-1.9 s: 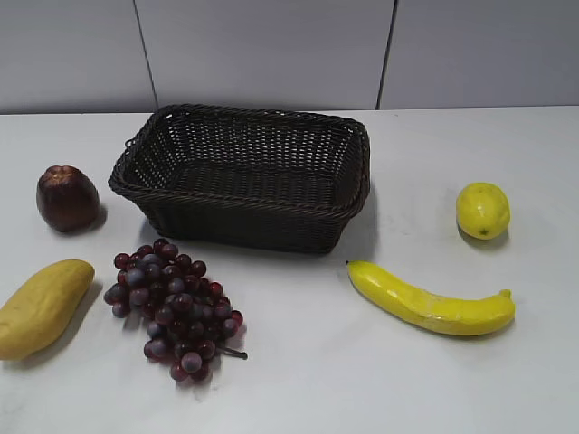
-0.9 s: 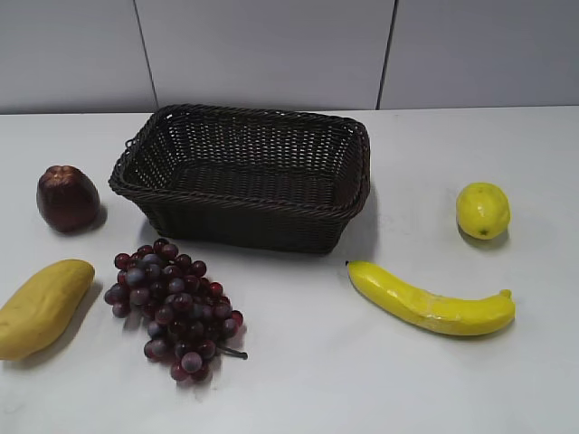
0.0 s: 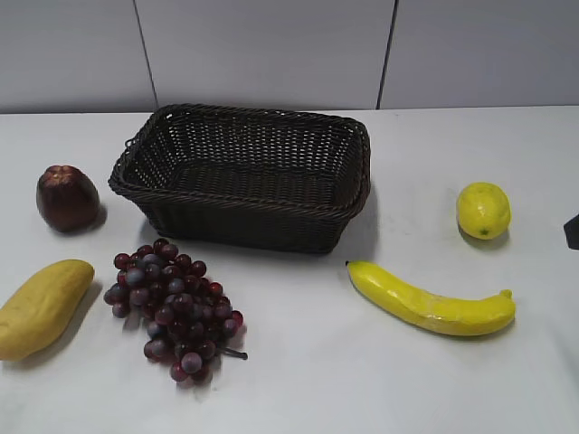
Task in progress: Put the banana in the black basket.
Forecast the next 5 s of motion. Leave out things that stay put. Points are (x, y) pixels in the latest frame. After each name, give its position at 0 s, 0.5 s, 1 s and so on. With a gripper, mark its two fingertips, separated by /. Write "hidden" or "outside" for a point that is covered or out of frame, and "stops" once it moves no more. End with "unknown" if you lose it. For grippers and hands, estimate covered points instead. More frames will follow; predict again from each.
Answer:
yellow banana: (430, 306) (430, 306) (430, 306) (430, 306) (430, 306) (430, 306) (431, 306) (434, 306) (446, 294) (449, 203) (381, 103)
robot's right gripper: outside (458, 251)/(502, 223) (422, 290)/(460, 261) (408, 296)/(438, 262) (385, 291)/(414, 257) (391, 309)/(415, 273) (408, 325)/(428, 285) (411, 321)/(423, 298) (420, 305)/(432, 281) (433, 233)/(448, 208) (356, 102)/(376, 84)

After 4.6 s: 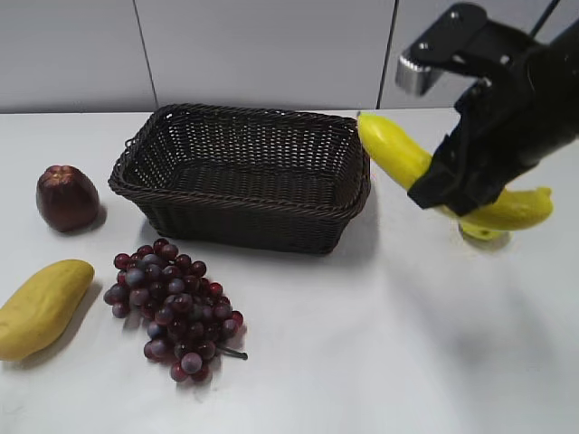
yellow banana: (449, 183) (364, 84) (255, 111) (251, 171) (239, 190) stops
robot's right gripper: (422, 201)/(439, 176) (334, 89)/(354, 72) (230, 123)/(248, 108) (223, 160)/(250, 138) (221, 130)/(253, 104) (314, 69)/(354, 35) (468, 184)/(520, 146) (573, 332)/outside outside stops

